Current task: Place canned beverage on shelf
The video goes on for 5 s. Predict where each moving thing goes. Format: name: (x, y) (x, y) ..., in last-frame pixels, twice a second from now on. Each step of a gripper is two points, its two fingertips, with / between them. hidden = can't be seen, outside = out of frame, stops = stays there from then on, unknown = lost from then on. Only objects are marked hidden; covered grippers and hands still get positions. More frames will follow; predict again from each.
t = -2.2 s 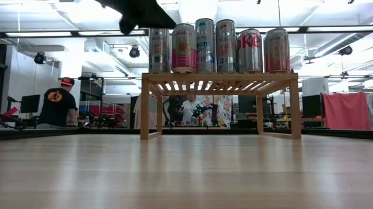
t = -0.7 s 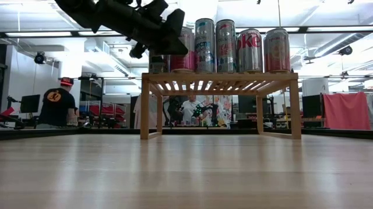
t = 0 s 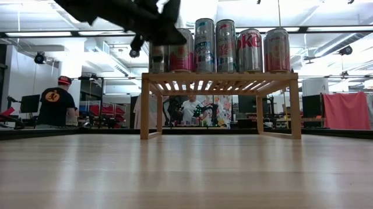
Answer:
robot's left gripper: (188, 35)/(188, 34) outside outside outside (181, 4)/(181, 4) (190, 21)/(190, 21) (180, 17)/(180, 17) outside outside outside outside
robot's right gripper: outside outside outside (214, 10)/(215, 10) (222, 12)/(223, 12) (225, 15)/(225, 15) (215, 9)/(215, 9) (189, 12)/(189, 12) (188, 23)/(188, 23) (188, 32)/(188, 32) (194, 8)/(194, 8)

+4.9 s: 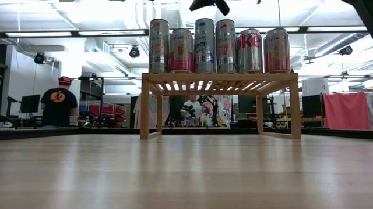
robot's left gripper: outside outside (180, 1)/(180, 1) (183, 19)/(183, 19) (186, 26)/(186, 26) (185, 32)/(185, 32) (186, 32)/(186, 32) (186, 34)/(186, 34) (186, 35)/(186, 35) (186, 34)/(186, 34) (187, 16)/(187, 16)
robot's right gripper: (193, 10)/(193, 10) (196, 10)/(197, 10) (206, 10)/(206, 10) outside outside outside outside outside outside outside (213, 4)/(213, 4)

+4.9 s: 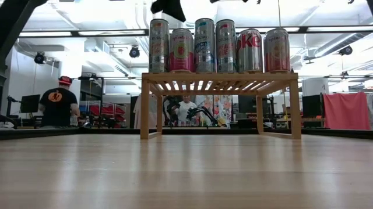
robot's left gripper: (186, 16)/(186, 16) (187, 23)/(187, 23) (185, 29)/(185, 29) (190, 26)/(190, 26) (188, 36)/(188, 36) (185, 37)/(185, 37) (186, 36)/(186, 36) (187, 30)/(187, 30) (182, 6)/(182, 6) outside outside
robot's right gripper: (214, 2)/(214, 2) (215, 3)/(216, 3) (216, 3)/(216, 3) (216, 3)/(216, 3) (216, 4)/(216, 4) (216, 4)/(216, 4) (216, 4)/(216, 4) (216, 4)/(216, 4) (211, 0)/(211, 0) (187, 7)/(187, 7) (182, 25)/(182, 25)

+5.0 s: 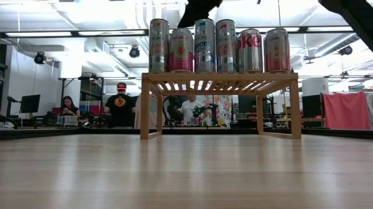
robot's left gripper: outside outside outside outside outside (161, 0)/(161, 0) outside outside outside stops
robot's right gripper: (182, 25)/(182, 25) (188, 42)/(188, 42) (189, 46)/(189, 46) (189, 45)/(189, 45) (189, 42)/(189, 42) (194, 30)/(194, 30) (216, 12)/(216, 12) (218, 4)/(218, 4) (200, 15)/(200, 15) (202, 24)/(203, 24) (203, 23)/(203, 23)

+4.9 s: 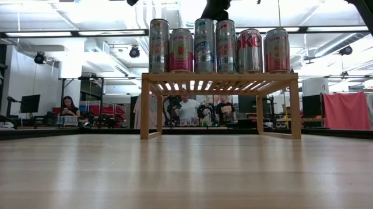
robot's right gripper: (202, 23)/(202, 23) (204, 23)/(204, 23) (211, 11)/(211, 11) (222, 16)/(222, 16) (226, 24)/(226, 24) outside outside (249, 14)/(249, 14) outside outside outside

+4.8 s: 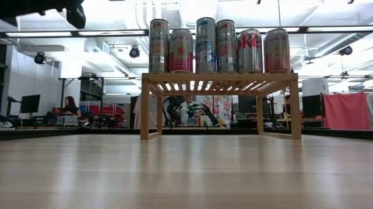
robot's left gripper: outside outside (100, 17)/(100, 17) (102, 31)/(102, 31) (104, 44)/(104, 44) stops
robot's right gripper: outside outside (303, 25)/(303, 25) (294, 63)/(294, 63) (287, 75)/(287, 75) (286, 76)/(286, 76) (287, 62)/(287, 62) (291, 59)/(291, 59) (290, 62)/(290, 62) stops

